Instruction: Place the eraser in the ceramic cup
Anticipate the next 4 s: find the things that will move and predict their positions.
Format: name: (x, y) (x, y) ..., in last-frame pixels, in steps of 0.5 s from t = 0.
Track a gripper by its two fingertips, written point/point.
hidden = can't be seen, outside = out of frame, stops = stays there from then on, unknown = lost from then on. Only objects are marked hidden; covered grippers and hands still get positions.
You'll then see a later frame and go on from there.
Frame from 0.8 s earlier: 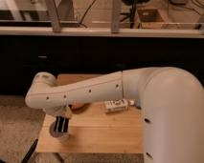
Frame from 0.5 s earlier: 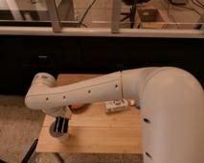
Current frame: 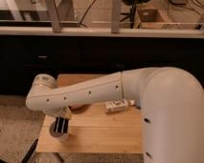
robot's right gripper: (67, 121)/(57, 120) (68, 121)/(57, 120) (69, 121)/(57, 121) (66, 121)/(60, 121) (66, 122)/(60, 122) (68, 122)/(58, 122) (68, 123)/(57, 122) (73, 122)/(51, 122) (74, 122)/(49, 123)

